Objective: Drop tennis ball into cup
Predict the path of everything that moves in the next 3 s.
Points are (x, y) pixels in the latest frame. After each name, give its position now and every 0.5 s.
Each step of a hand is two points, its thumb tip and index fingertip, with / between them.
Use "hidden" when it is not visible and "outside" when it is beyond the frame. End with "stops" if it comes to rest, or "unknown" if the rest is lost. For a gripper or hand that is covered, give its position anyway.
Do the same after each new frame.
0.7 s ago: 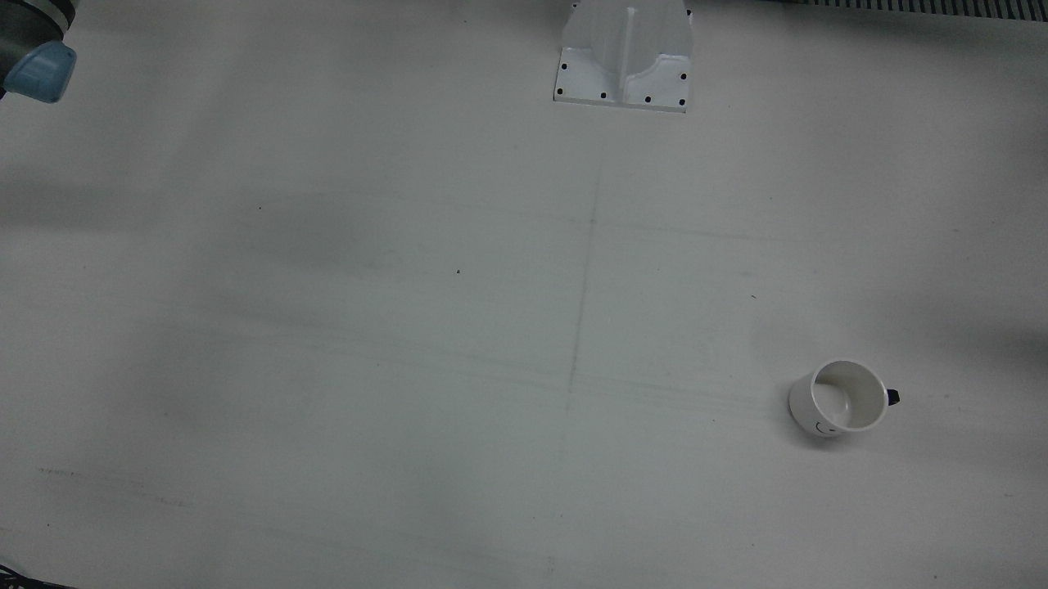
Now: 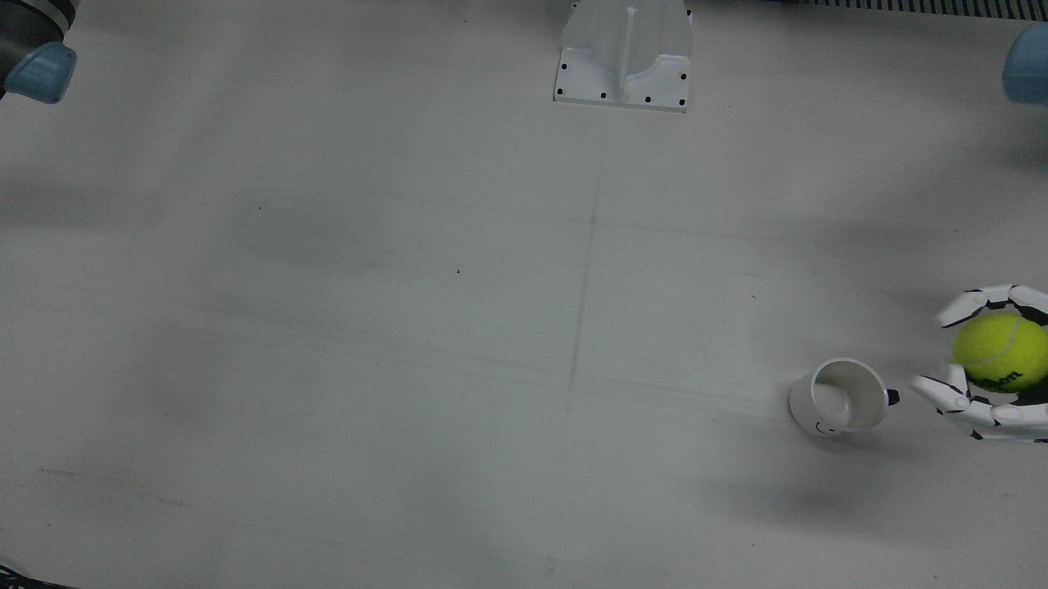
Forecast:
yellow tennis ball: (1002, 352) (975, 347) (948, 342) (920, 340) (890, 363) (860, 386) (837, 404)
white five-fingered robot hand: (938, 321)/(914, 383) (913, 303)/(905, 416) (888, 285)/(897, 450) (866, 270)/(889, 479) outside outside outside

